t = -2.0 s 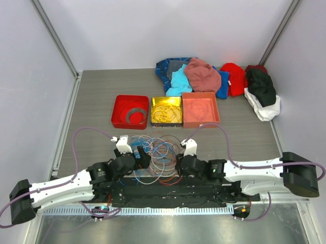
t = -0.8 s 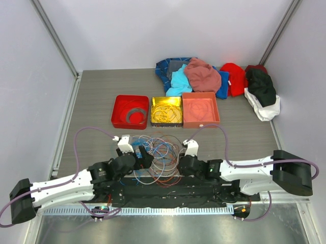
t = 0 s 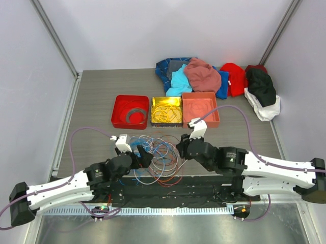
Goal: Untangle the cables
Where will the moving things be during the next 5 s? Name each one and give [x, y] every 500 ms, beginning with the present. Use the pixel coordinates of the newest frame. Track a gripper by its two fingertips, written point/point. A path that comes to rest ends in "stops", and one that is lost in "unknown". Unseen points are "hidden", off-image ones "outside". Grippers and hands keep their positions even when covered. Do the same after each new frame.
thin red cable: [164, 162] [164, 162] [164, 162] [164, 162] [164, 162] [164, 162] [165, 156] [170, 128] [159, 98] [165, 74] [159, 83]
white cable: [157, 158] [157, 158] [157, 158] [157, 158] [157, 158] [157, 158] [155, 156] [158, 150] [158, 148] [158, 148] [161, 152]
robot's left gripper: [137, 155]/[152, 154] [138, 155]/[153, 155] [138, 158]/[153, 157] [138, 158]/[153, 157] [138, 158]/[153, 158] [138, 158]/[152, 157] [138, 158]/[152, 157] [136, 155]/[151, 155] [132, 150]/[146, 149] [129, 145]/[144, 146] [146, 135]/[161, 140]
robot's right gripper: [177, 146]/[183, 144] [180, 171]/[188, 168] [175, 180]/[183, 178] [173, 180]/[181, 178] [177, 184]/[185, 182] [173, 181]/[181, 179] [176, 168]/[176, 168] [172, 121]/[172, 121] [162, 89]/[162, 89] [173, 69]/[173, 69] [161, 81]/[161, 81]

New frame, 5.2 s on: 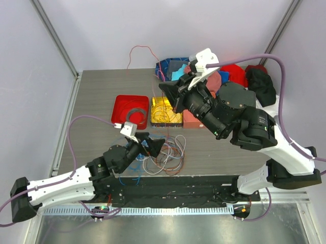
thin red cable: [157, 87] [155, 96] [147, 106] [146, 109] [145, 129] [146, 132] [146, 133] [148, 130] [155, 125] [200, 77] [206, 76]
robot's left gripper: [149, 132]/[164, 138] [146, 124]/[160, 131] [153, 122]/[167, 130] [155, 124]/[156, 124] [149, 126]/[149, 126] [147, 123]/[147, 123] [148, 125]/[148, 125] [149, 126]/[149, 126] [135, 125]/[135, 125] [130, 129]/[139, 131] [135, 135]/[145, 137]
robot's right gripper: [161, 83]/[161, 83] [165, 92]/[165, 92] [159, 101]/[160, 101] [161, 104]/[162, 104] [155, 124]/[164, 117] [156, 142]/[164, 136] [151, 139]/[158, 134] [154, 130]/[154, 130] [172, 117]/[172, 117] [204, 75]/[204, 75] [207, 70]/[207, 70]

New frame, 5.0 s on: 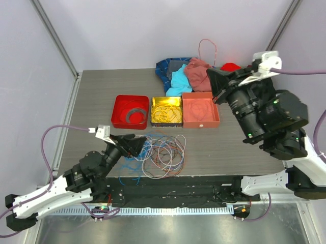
thin red cable: [206, 74] [198, 105] [199, 109] stops
robot's left gripper: [135, 134]/[146, 137] [133, 140]/[143, 142] [129, 141]/[139, 143] [129, 142]/[139, 143] [130, 143]/[140, 145] [133, 145]/[143, 146] stops
robot's right gripper: [208, 69]/[208, 69] [201, 83]/[201, 83] [205, 86]/[205, 86] [204, 78]/[204, 78] [203, 101]/[203, 101] [199, 107]/[210, 108] [192, 113]/[201, 113] [174, 121]/[184, 119] [178, 116]/[178, 116] [194, 99]/[194, 99] [206, 110]/[206, 110]

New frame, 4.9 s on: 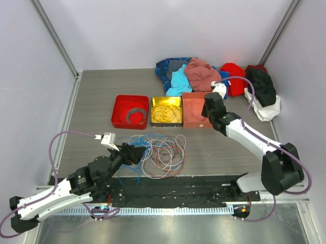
thin red cable: [166, 154] [166, 154] [166, 154] [166, 154] [166, 154] [166, 154] [166, 154] [166, 154] [175, 133] [208, 90] [212, 82]
robot's right gripper: [206, 108]/[206, 108] [201, 112]/[202, 112] [203, 100]/[212, 102] [195, 101]/[204, 102] [178, 114]/[186, 114] [165, 154]/[173, 150] [165, 159]/[174, 154] [173, 155]/[173, 155] [183, 97]/[183, 97] [222, 54]/[222, 54] [225, 31]/[225, 31]

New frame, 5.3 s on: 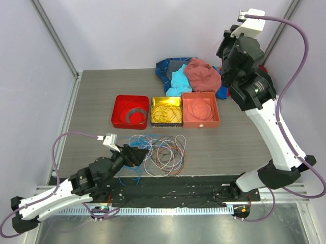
thin red cable: [210, 82] [206, 93] [202, 101] [202, 102] [201, 106] [199, 109] stops
robot's right gripper: [228, 35]/[228, 35] [219, 50]/[219, 50] [212, 61]/[212, 61] [216, 43]/[217, 43] [211, 61]/[211, 61] [206, 92]/[206, 92] [204, 84]/[204, 84] [203, 67]/[203, 67] [200, 94]/[200, 94] [201, 101]/[201, 101] [201, 104]/[201, 104]

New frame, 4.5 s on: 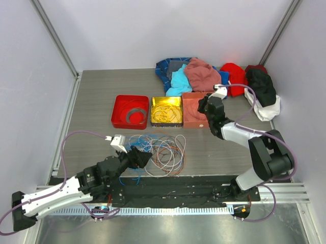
orange cable: [169, 157] [169, 157] [169, 157] [169, 157] [169, 157] [169, 157] [169, 157] [169, 157] [169, 157] [174, 148] [184, 132]
robot's left gripper: [141, 152]/[151, 153] [140, 151]/[150, 152] [140, 151]/[151, 153] [136, 148]/[148, 148] [131, 142]/[149, 142] [132, 143]/[149, 143] [131, 148]/[147, 148] [134, 150]/[150, 150] stops
robot's right gripper: [201, 101]/[201, 101] [201, 104]/[201, 104] [200, 100]/[211, 102] [187, 122]/[197, 122] [181, 152]/[191, 149] [168, 153]/[178, 149] [176, 152]/[187, 149] [185, 158]/[192, 156] [185, 159]/[191, 158] [184, 156]/[184, 156] [184, 138]/[184, 138]

